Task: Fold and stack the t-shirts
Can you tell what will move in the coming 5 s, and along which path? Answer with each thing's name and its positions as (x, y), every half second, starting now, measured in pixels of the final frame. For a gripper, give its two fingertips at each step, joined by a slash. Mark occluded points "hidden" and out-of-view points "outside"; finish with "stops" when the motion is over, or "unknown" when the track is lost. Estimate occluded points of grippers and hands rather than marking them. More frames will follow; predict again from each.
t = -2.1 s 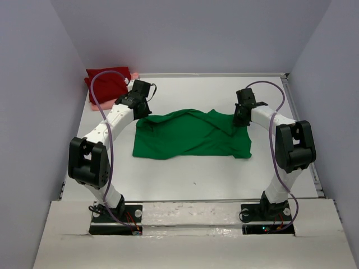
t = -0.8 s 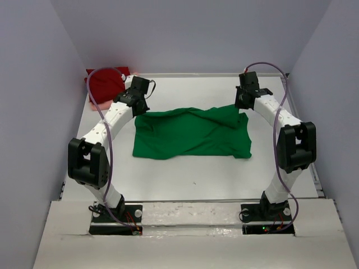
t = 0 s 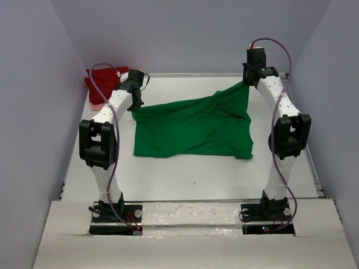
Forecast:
green t-shirt: (194, 125) (196, 121) (197, 120) (197, 119) (198, 123) (197, 114) (196, 114) (195, 119) (193, 122) (193, 124) (189, 126)
robot's left gripper: (133, 109)/(133, 109) (136, 97)/(136, 97) (138, 95)/(138, 95) (140, 92)/(140, 92) (138, 104)/(138, 104) (138, 80)/(138, 80) (141, 84)/(141, 84) (140, 91)/(140, 91) (135, 96)/(135, 96) (134, 108)/(134, 108) (128, 109)/(128, 109)
robot's right gripper: (251, 82)/(251, 82) (253, 77)/(253, 77) (258, 80)/(258, 80) (255, 79)/(255, 79) (255, 85)/(255, 85) (255, 70)/(255, 70) (253, 71)/(253, 71) (245, 88)/(245, 88) (241, 98)/(241, 98) (242, 115)/(242, 115) (247, 119)/(252, 119)

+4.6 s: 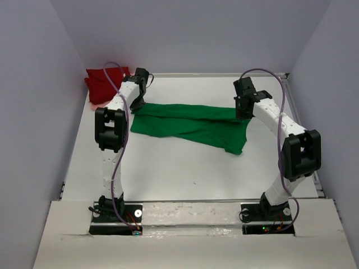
green t-shirt: (192, 124) (188, 126) (187, 127) (186, 127) (186, 127) (186, 127) (186, 127) (187, 128) (191, 129) (200, 136) (210, 142)
robot's left gripper: (133, 112)/(133, 112) (128, 108)/(128, 108) (129, 121)/(129, 121) (119, 123)/(133, 119) (126, 115)/(128, 114) (140, 113)/(140, 113) (145, 121)/(145, 121) (148, 126)/(148, 126) (160, 143)/(160, 143) (177, 164)/(177, 164) (201, 186)/(201, 186)
robot's right gripper: (242, 118)/(244, 118) (247, 118)/(251, 119) (244, 116)/(248, 116) (243, 114)/(247, 114) (242, 113)/(242, 113) (234, 121)/(234, 121) (231, 131)/(231, 131) (230, 132)/(230, 132) (227, 119)/(227, 119) (225, 107)/(225, 107) (225, 102)/(225, 102)

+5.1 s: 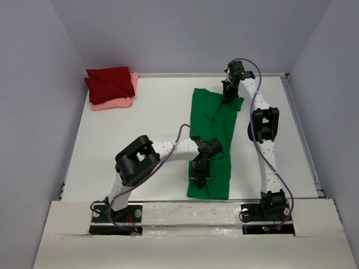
green t-shirt: (213, 143) (213, 142) (213, 142) (213, 142) (213, 142) (213, 142) (212, 142) (208, 137) (200, 132) stops
robot's left gripper: (202, 187)/(202, 187) (204, 171)/(204, 171) (205, 122)/(205, 122) (200, 112)/(200, 112) (204, 107)/(204, 107) (211, 104)/(211, 104) (211, 114)/(211, 114) (202, 108)/(202, 108) (193, 105)/(193, 105) (198, 92)/(200, 92) (183, 161)/(186, 161)
robot's right gripper: (225, 102)/(225, 102) (222, 101)/(222, 101) (222, 88)/(223, 88) (242, 106)/(242, 106) (239, 118)/(239, 118) (239, 120)/(239, 120) (240, 119)/(240, 119) (240, 121)/(240, 121) (235, 126)/(235, 126) (229, 131)/(236, 132) (223, 154)/(230, 156)

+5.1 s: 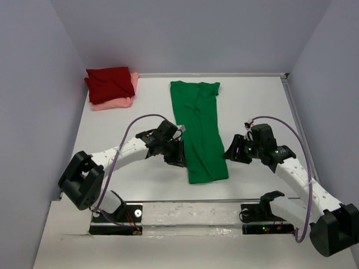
robot's left gripper: (184, 166)/(187, 166) (189, 181)/(195, 181) (186, 185)/(194, 185) (187, 184)/(195, 184) (186, 180)/(193, 179) (186, 179)/(193, 179) (190, 178)/(191, 178) (190, 179)/(190, 179) (189, 180)/(189, 180) (187, 179)/(187, 179) (181, 184)/(181, 184)
robot's right gripper: (222, 157)/(229, 159) (221, 170)/(229, 172) (222, 170)/(230, 173) (221, 170)/(229, 172) (221, 169)/(228, 172) (221, 169)/(228, 172) (221, 170)/(229, 173) (222, 171)/(229, 174) (226, 173)/(226, 173) (223, 175)/(223, 175) (225, 179)/(225, 179)

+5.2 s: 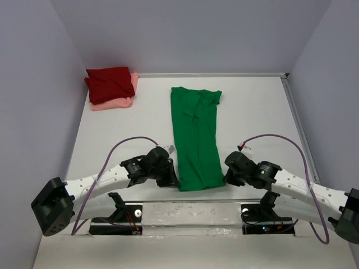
green t-shirt: (197, 139) (197, 140) (196, 130) (195, 121) (195, 119) (195, 118) (194, 117) (193, 116) stops
robot's left gripper: (180, 186)/(180, 186) (178, 187)/(178, 187) (180, 173)/(180, 173) (174, 124)/(174, 124) (173, 124)/(173, 124) (173, 113)/(173, 113) (174, 116)/(174, 116) (174, 108)/(174, 108) (176, 107)/(177, 107) (164, 111)/(176, 110) (161, 108)/(174, 107)
robot's right gripper: (224, 179)/(224, 179) (225, 178)/(225, 178) (222, 168)/(222, 168) (219, 126)/(219, 126) (215, 119)/(215, 119) (212, 112)/(212, 112) (212, 113)/(212, 113) (209, 109)/(218, 108) (213, 101)/(213, 101) (206, 109)/(206, 109) (202, 117)/(202, 117)

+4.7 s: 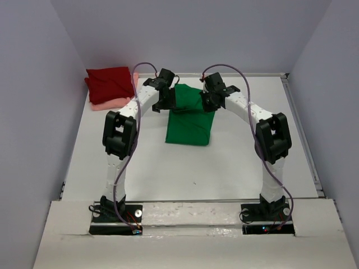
robot's left gripper: (161, 112)/(172, 111) (164, 109)/(176, 108) (172, 118)/(184, 117) (178, 108)/(189, 107) (168, 118)/(179, 118) (150, 135)/(162, 133) (162, 135)/(171, 132) (161, 138)/(171, 135) (164, 140)/(173, 136) (168, 140)/(177, 137) (174, 144)/(174, 144)
robot's right gripper: (204, 112)/(204, 112) (201, 116)/(201, 116) (199, 108)/(199, 108) (201, 108)/(201, 108) (214, 101)/(221, 99) (212, 153)/(221, 153) (204, 147)/(212, 148) (200, 141)/(209, 143) (200, 141)/(208, 142) (201, 140)/(206, 141) (207, 143)/(208, 143)

